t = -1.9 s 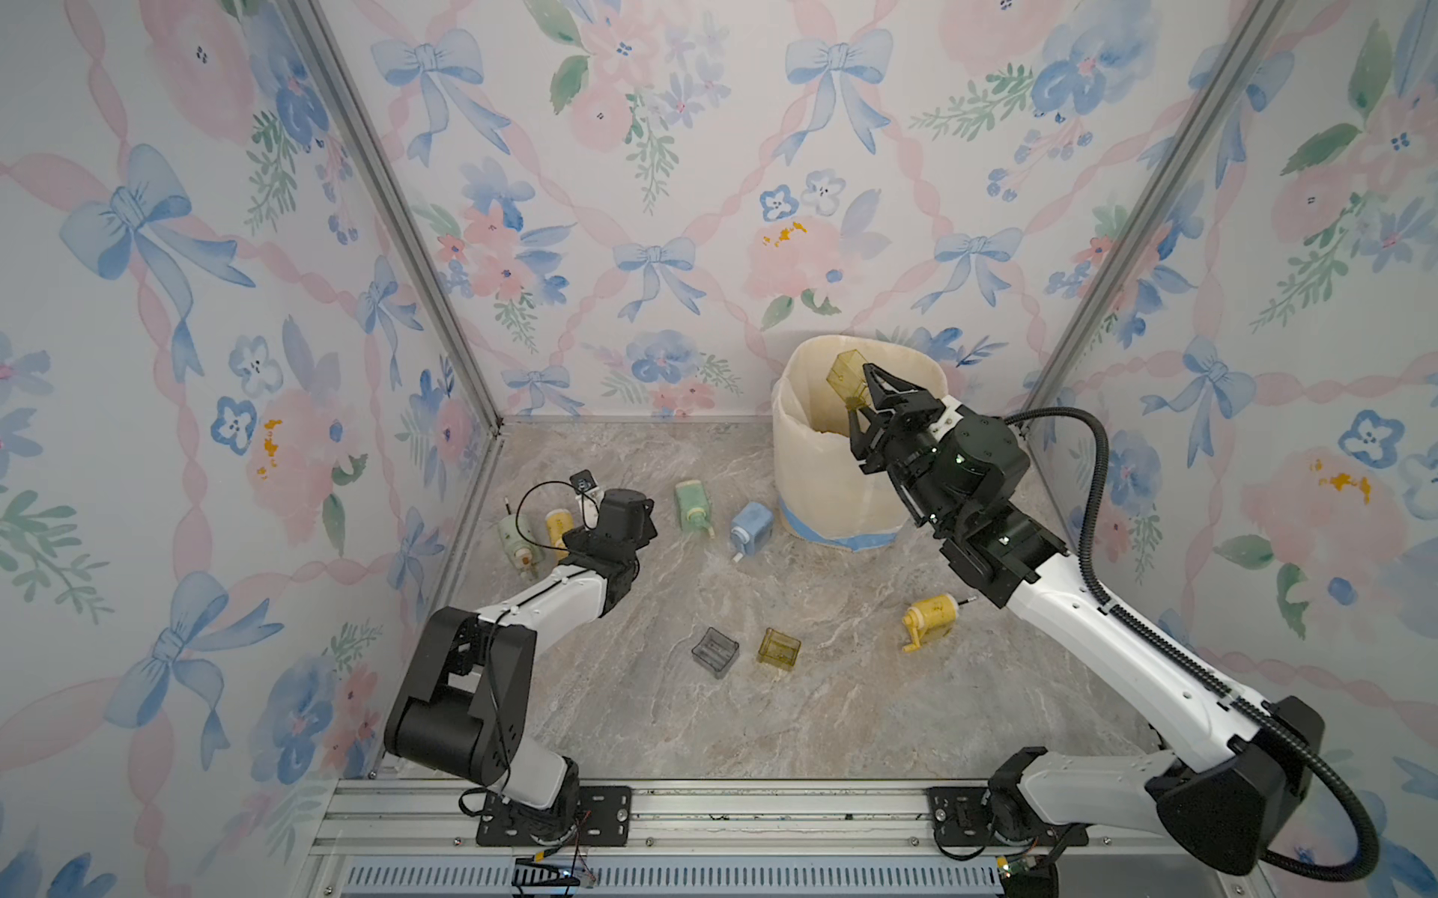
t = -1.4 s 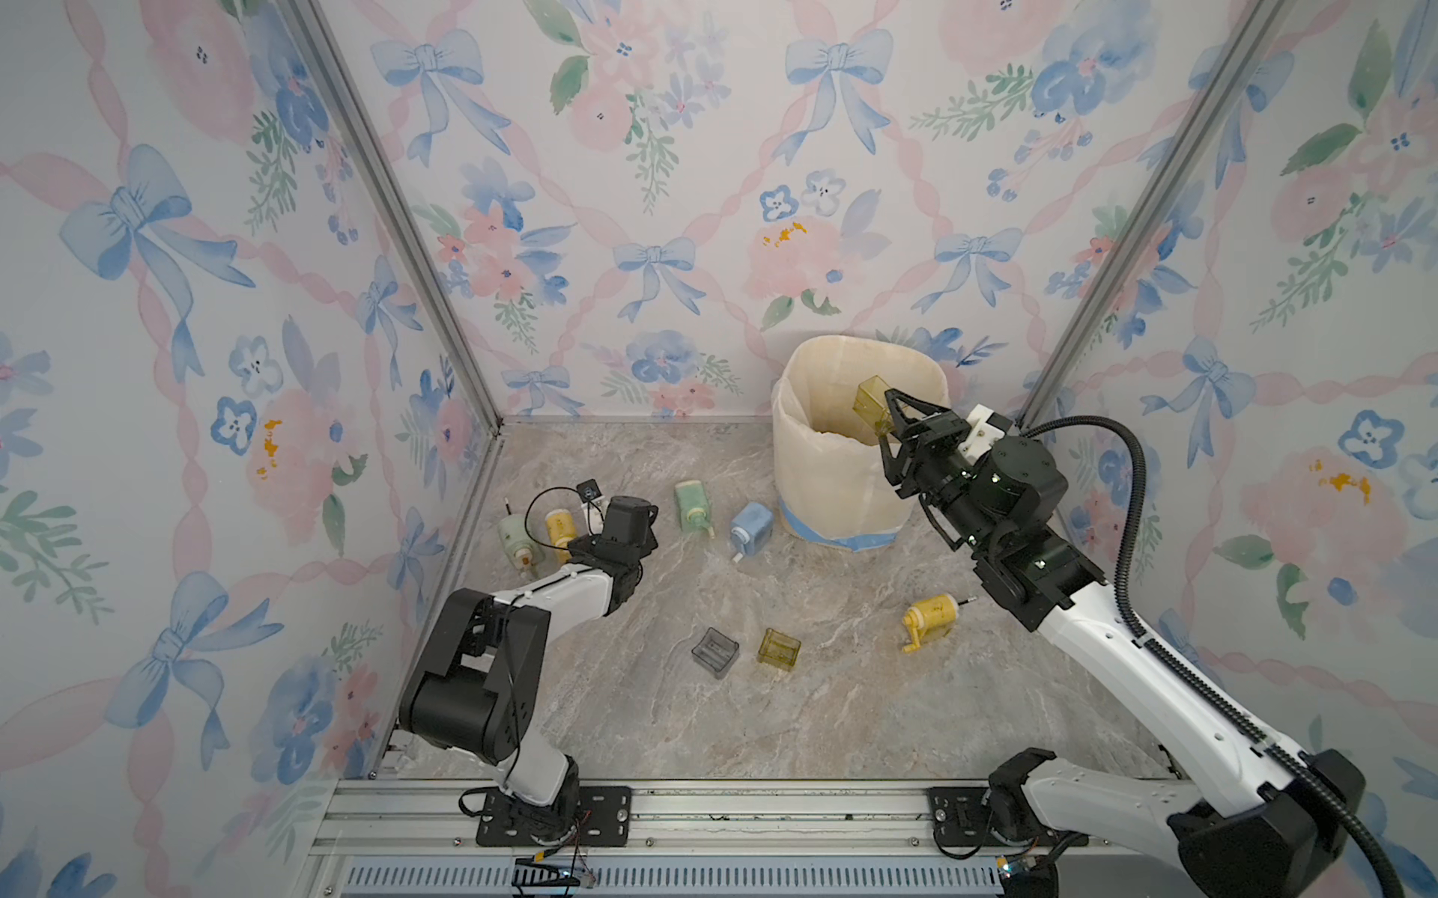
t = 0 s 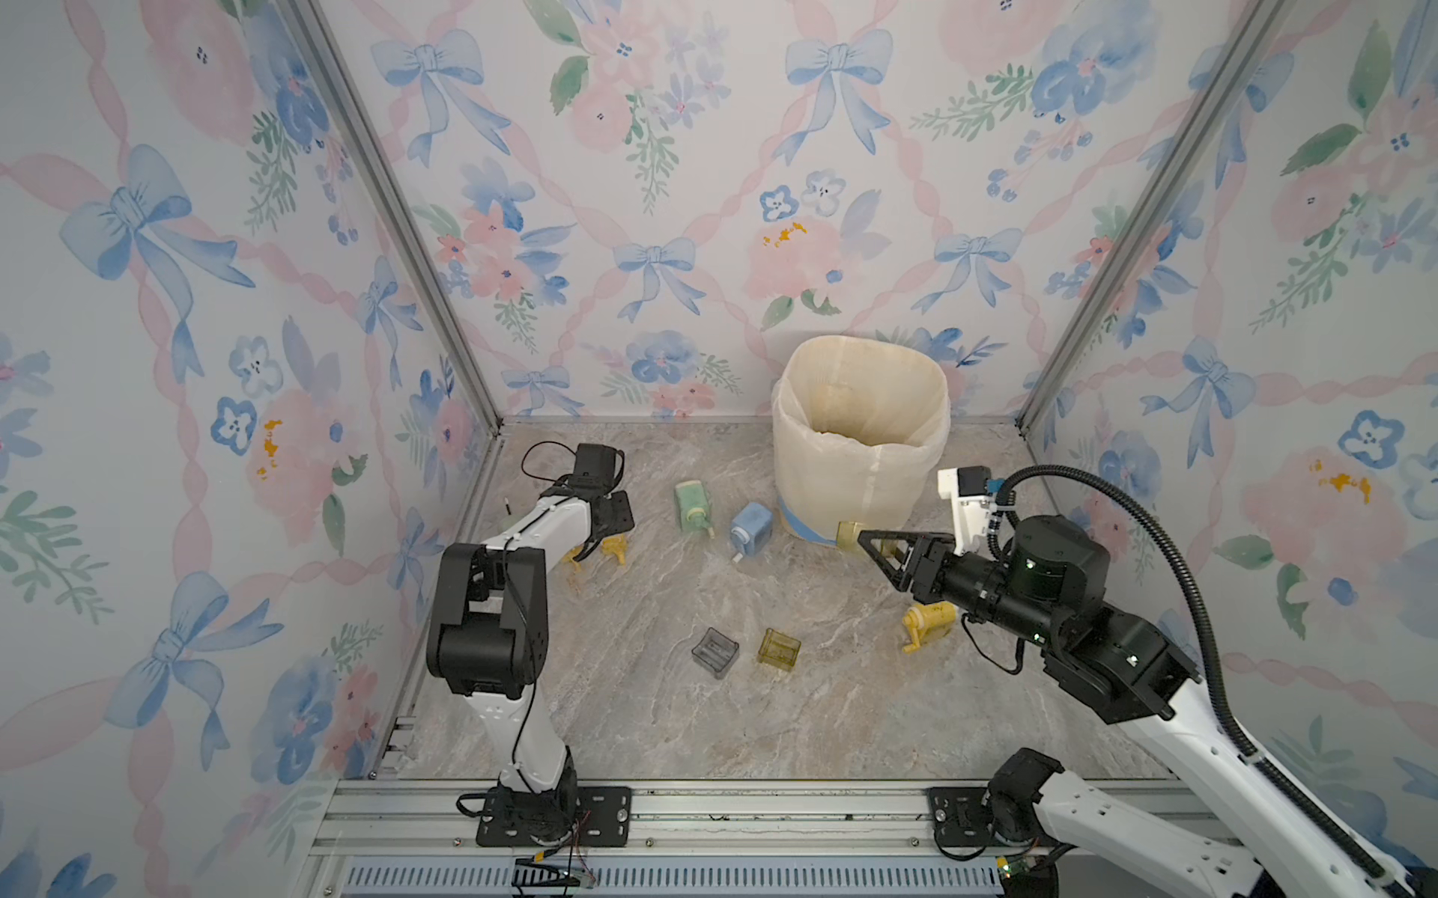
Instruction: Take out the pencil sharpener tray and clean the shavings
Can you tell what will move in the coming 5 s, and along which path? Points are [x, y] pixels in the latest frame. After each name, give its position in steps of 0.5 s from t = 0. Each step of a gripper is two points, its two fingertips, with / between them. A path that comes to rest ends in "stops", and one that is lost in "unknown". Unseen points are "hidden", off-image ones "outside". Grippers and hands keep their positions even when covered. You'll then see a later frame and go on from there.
translucent yellow shavings tray: [854, 537] [844, 593] [835, 613] [826, 626] [808, 636] [803, 648] stops
robot's left gripper: [597, 524]/[620, 518] [593, 526]/[617, 521] [582, 530]/[619, 524] [585, 521]/[626, 513] [587, 504]/[631, 497] [606, 495]/[658, 490] [631, 487]/[685, 486] [652, 503]/[708, 502] [661, 493]/[716, 486] [661, 502]/[715, 490] [685, 496]/[738, 487]
robot's right gripper: [862, 536]/[880, 536] [830, 595]/[856, 587] [825, 613]/[851, 605] [816, 632]/[841, 623] [800, 640]/[824, 631] [786, 652]/[818, 639] [778, 644]/[811, 632] [769, 631]/[810, 615] [799, 585]/[847, 576] [816, 569]/[869, 561] [837, 560]/[888, 555]

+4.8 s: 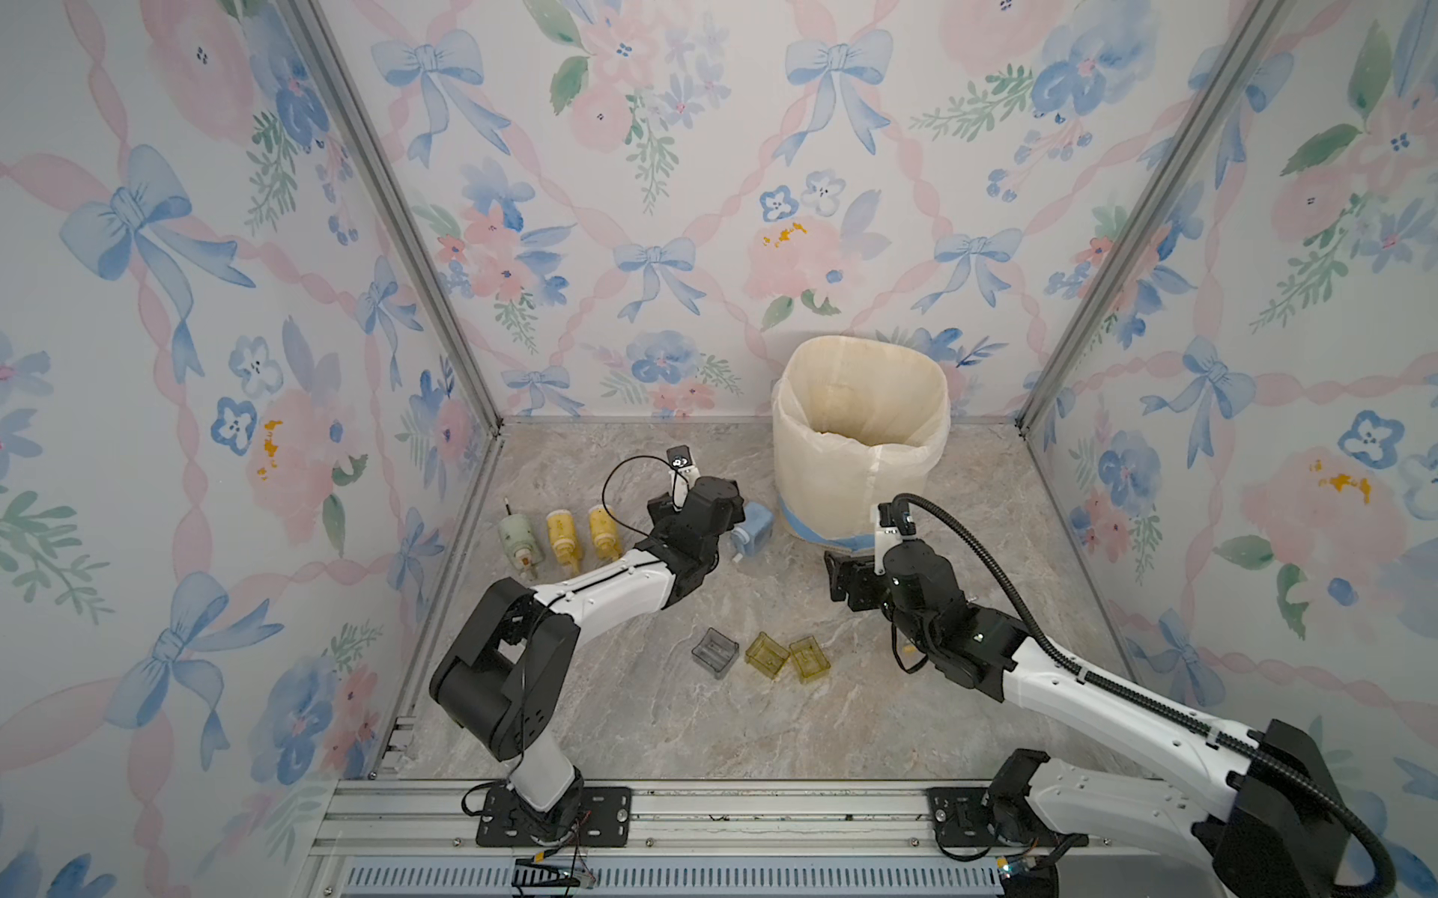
green pencil sharpener: hidden hidden hidden hidden hidden hidden hidden hidden [713, 525] [739, 538] [754, 560]
robot's left gripper: [670, 495]/[724, 483] [689, 495]/[741, 488] [669, 506]/[717, 494] [670, 505]/[711, 493] [672, 506]/[706, 495] [674, 503]/[700, 496] [675, 496]/[704, 491] [687, 514]/[716, 512] [700, 524]/[728, 525] [737, 537]/[760, 542] [757, 552]/[770, 563]
robot's right gripper: [827, 554]/[878, 548] [860, 568]/[911, 567] [864, 570]/[915, 570] [866, 570]/[917, 570] [866, 570]/[917, 571] [867, 570]/[918, 572] [859, 573]/[910, 572] [839, 564]/[887, 557] [820, 552]/[863, 541] [808, 563]/[837, 549] [811, 564]/[823, 544]

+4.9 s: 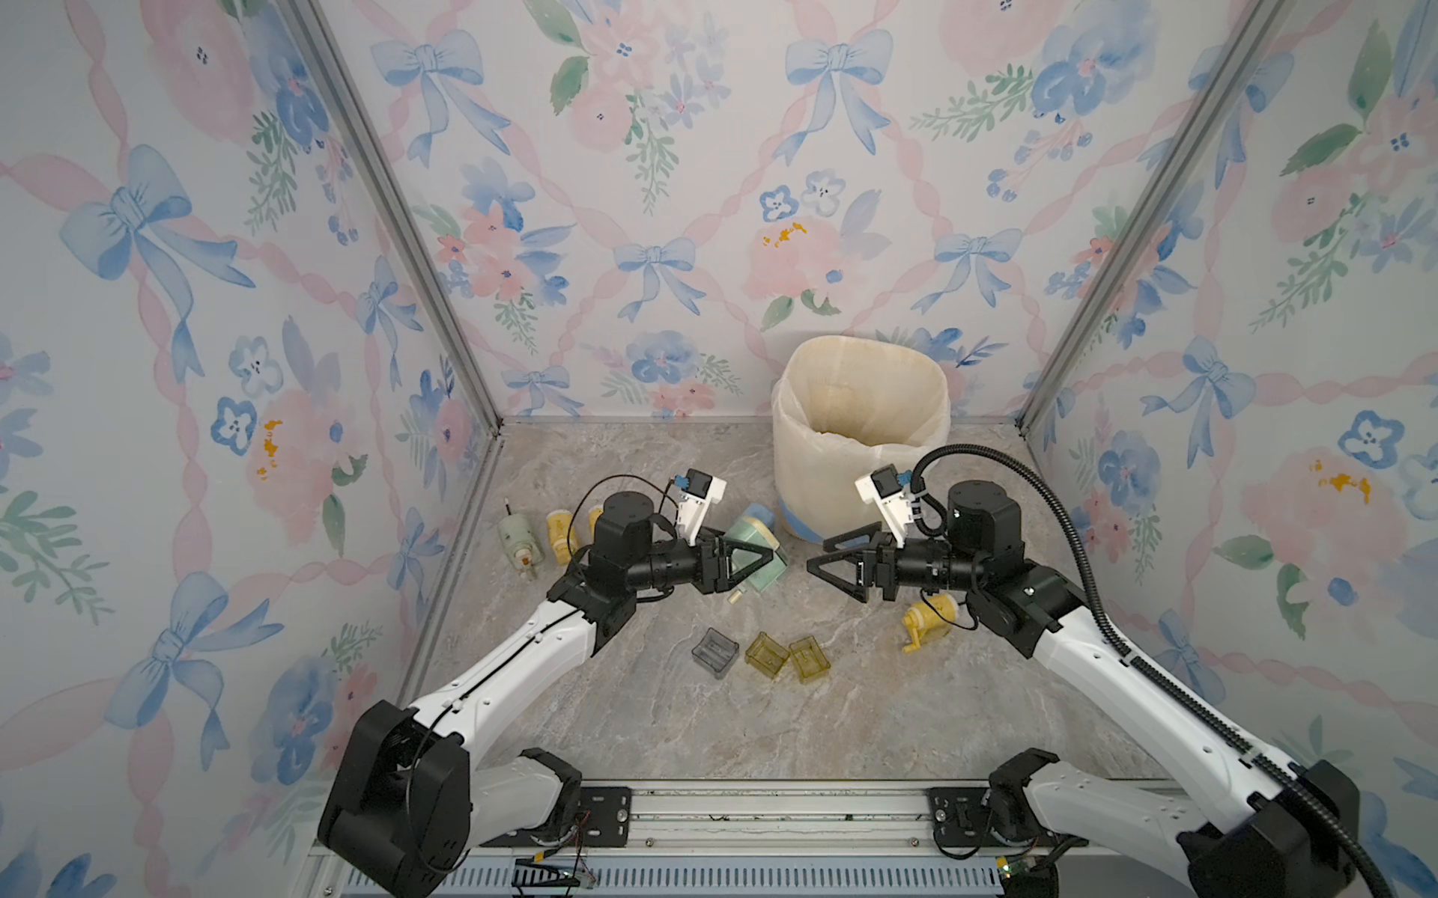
green pencil sharpener: [755, 555] [750, 581] [750, 605] [746, 611] [748, 611] [748, 610] [746, 607] [743, 602] [737, 593] [728, 559] [705, 535]
translucent grey-green shavings tray: hidden hidden hidden hidden hidden hidden hidden [785, 611] [804, 599] [812, 561] [821, 505]
robot's left gripper: [754, 547]/[770, 555] [758, 570]/[764, 591] [764, 597]/[762, 624] [762, 600]/[759, 628] [762, 598]/[760, 627] [762, 598]/[759, 627] [760, 596]/[758, 624] [760, 596]/[758, 624] [752, 581]/[753, 607] [736, 547]/[747, 566] [706, 522]/[727, 533]
robot's right gripper: [809, 564]/[824, 546] [797, 603]/[802, 576] [773, 627]/[774, 594] [772, 629]/[772, 603] [786, 619]/[786, 593] [776, 631]/[779, 595] [771, 631]/[773, 605] [798, 611]/[800, 585] [810, 601]/[814, 576] [819, 563]/[828, 543] [828, 507]/[839, 495]

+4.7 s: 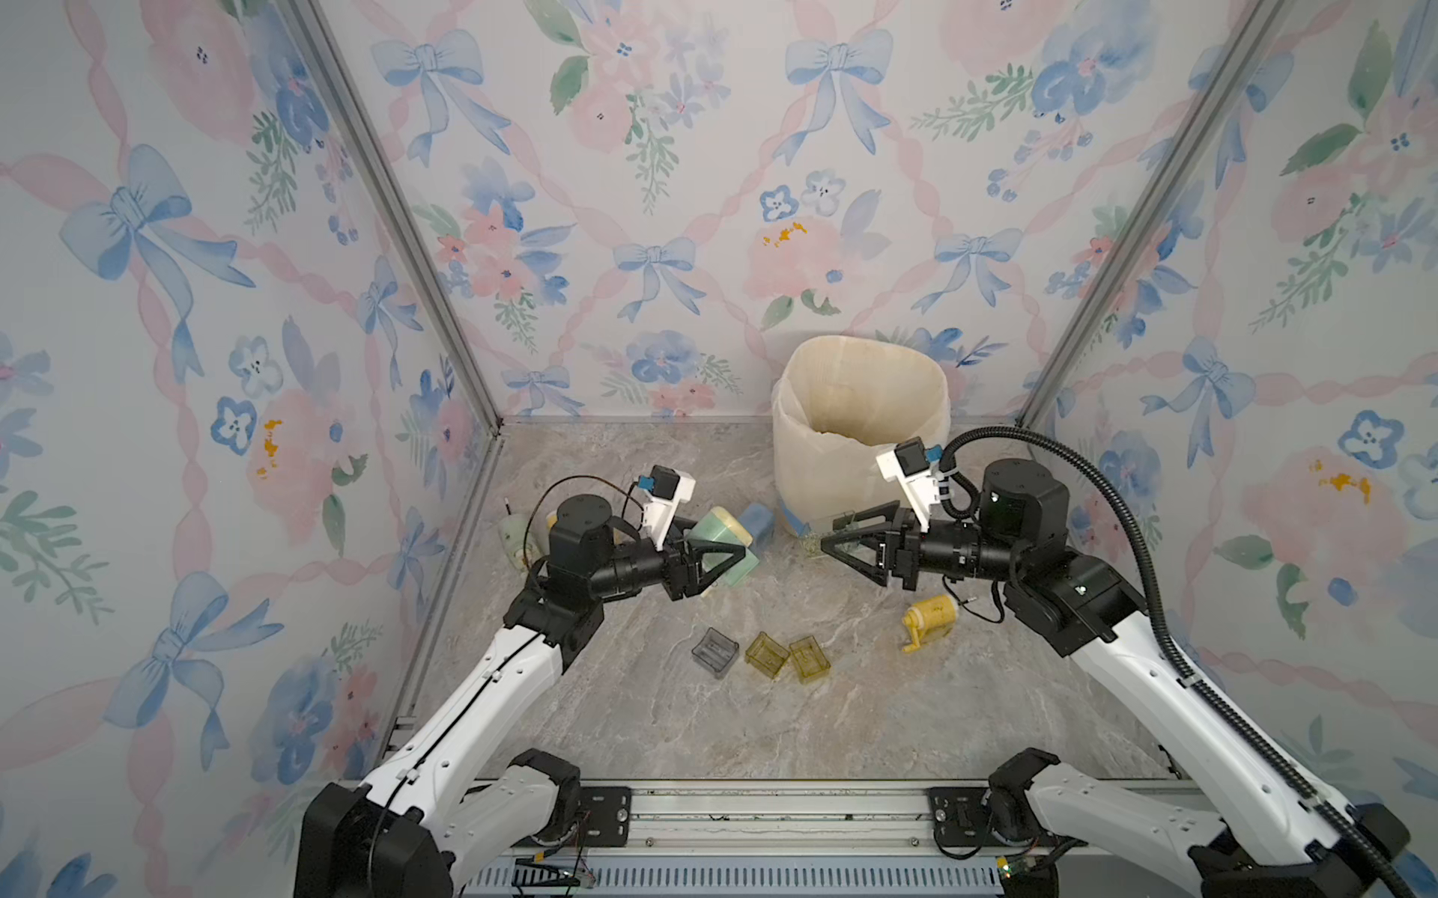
green pencil sharpener: [721, 546] [694, 528] [663, 521] [657, 517] [658, 515] hidden hidden hidden hidden hidden hidden
translucent grey-green shavings tray: [816, 541] [825, 480] [836, 413] [840, 374] [834, 347] [828, 328] [830, 318] [851, 316] [869, 321] [865, 332] [858, 353]
robot's left gripper: [726, 535]/[741, 551] [692, 519]/[716, 527] [655, 516]/[685, 518] [641, 518]/[673, 518] [644, 513]/[677, 511] [641, 520]/[674, 517] [648, 526]/[680, 523] [649, 527]/[681, 525] [651, 525]/[683, 521] [647, 523]/[678, 519] [633, 529]/[662, 524]
robot's right gripper: [824, 542]/[834, 525] [832, 480]/[842, 471] [844, 401]/[850, 409] [851, 352]/[847, 376] [845, 325]/[825, 356] [836, 310]/[806, 335] [871, 338]/[836, 352] [878, 304]/[837, 317] [888, 336]/[858, 358] [923, 296]/[881, 319] [875, 350]/[845, 375]

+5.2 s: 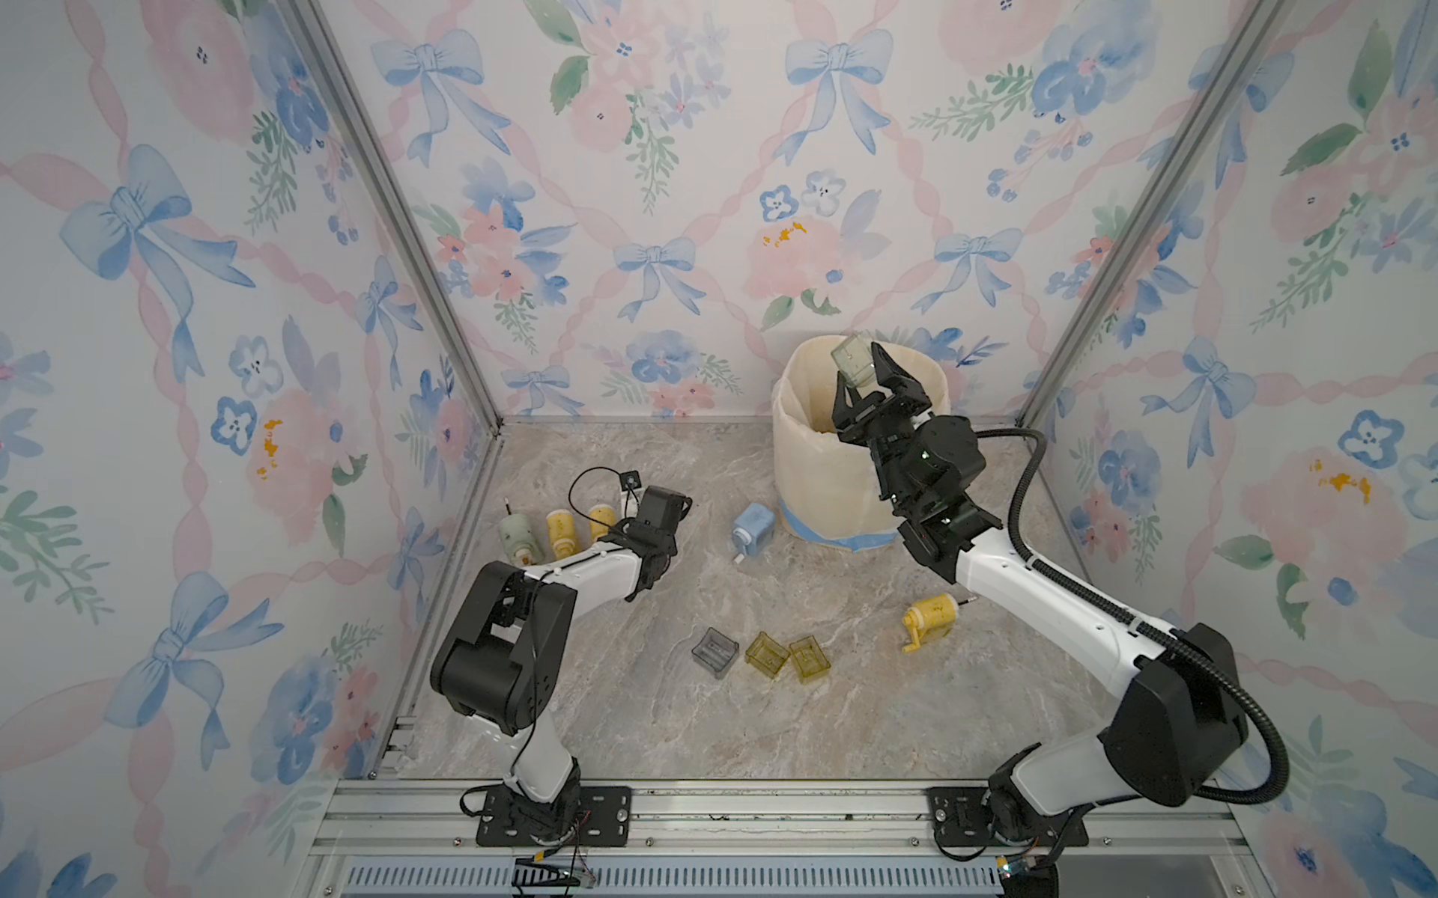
translucent grey-green shavings tray: [854, 359] [818, 364] [807, 366] [811, 391] [816, 464] [825, 520] [836, 568] [849, 611] [845, 629] [834, 637] [834, 642]
robot's left gripper: [624, 535]/[653, 529] [629, 536]/[657, 529] [633, 537]/[661, 531] [633, 535]/[661, 529] [633, 535]/[662, 529] [631, 536]/[664, 529] [629, 518]/[666, 510] [622, 510]/[675, 498] [638, 506]/[694, 497] [649, 508]/[705, 501] [651, 508]/[707, 503]
robot's right gripper: [875, 346]/[844, 370] [829, 346]/[812, 374] [814, 356]/[812, 379] [819, 384]/[827, 391] [814, 476]/[835, 467] [818, 524]/[840, 512] [822, 567]/[846, 555] [836, 609]/[863, 599] [831, 629]/[859, 620] [821, 640]/[850, 632] [815, 636]/[853, 626]

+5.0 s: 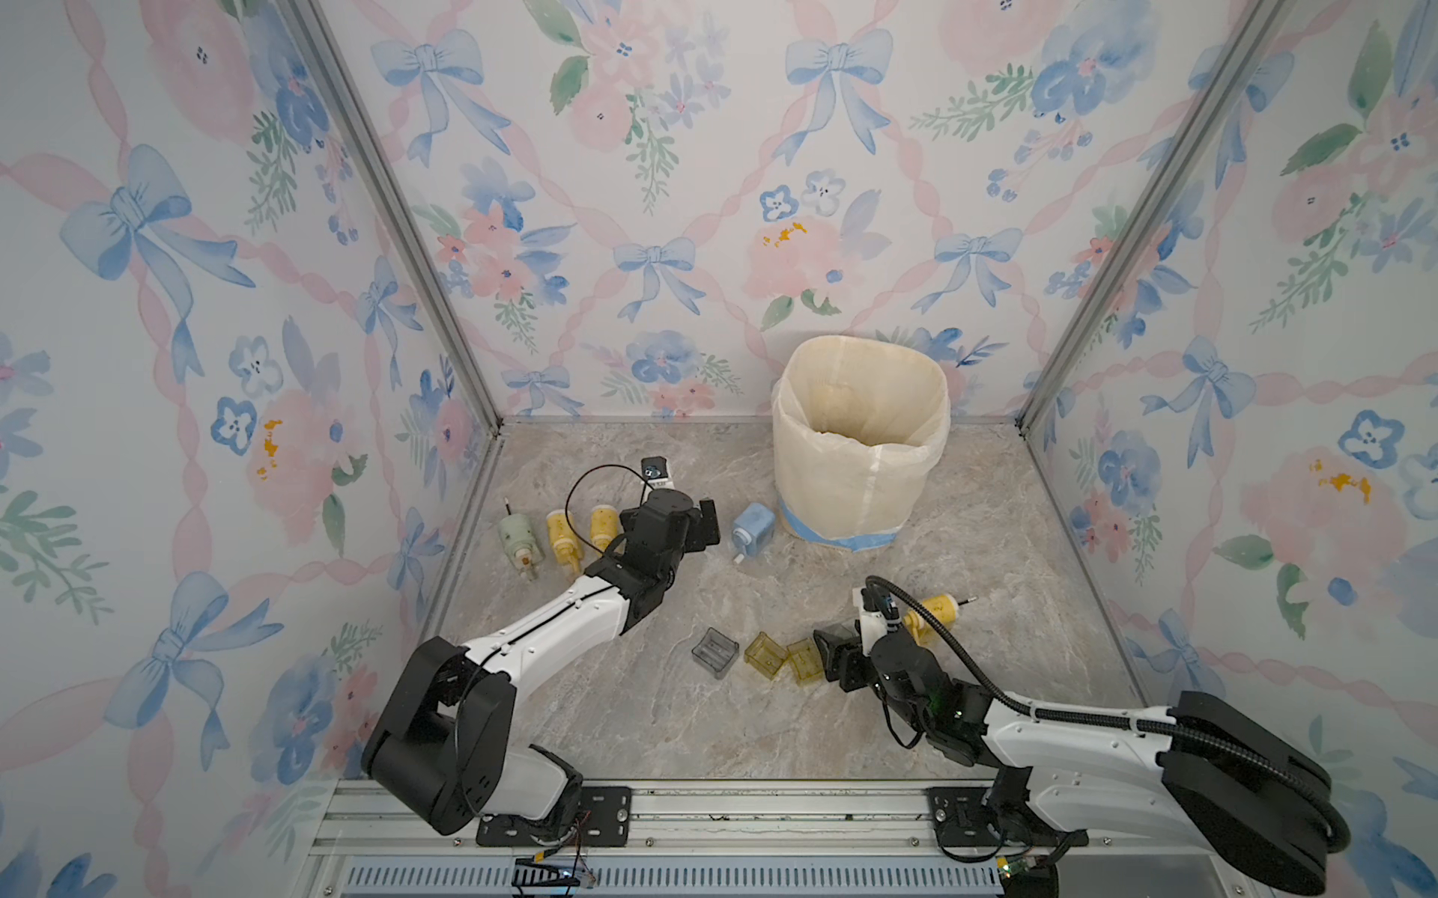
blue pencil sharpener: [750, 528] [750, 528] [750, 528] [750, 528] [750, 528] [750, 528] [751, 527] [754, 526] [751, 533] [752, 544] [775, 559]
robot's left gripper: [652, 509]/[707, 503] [680, 522]/[734, 523] [704, 524]/[755, 531] [713, 530]/[762, 543] [717, 535]/[764, 550] [725, 530]/[767, 545] [734, 528]/[770, 541] [747, 529]/[771, 538] [743, 539]/[768, 548] [742, 554]/[767, 560] [773, 567]/[793, 578]
robot's right gripper: [815, 635]/[853, 625] [834, 630]/[860, 627] [848, 636]/[863, 635] [851, 645]/[856, 645] [841, 648]/[854, 647] [872, 624]/[888, 625] [890, 621]/[916, 625] [890, 623]/[919, 627] [874, 625]/[908, 628] [855, 609]/[889, 607] [836, 595]/[864, 586]

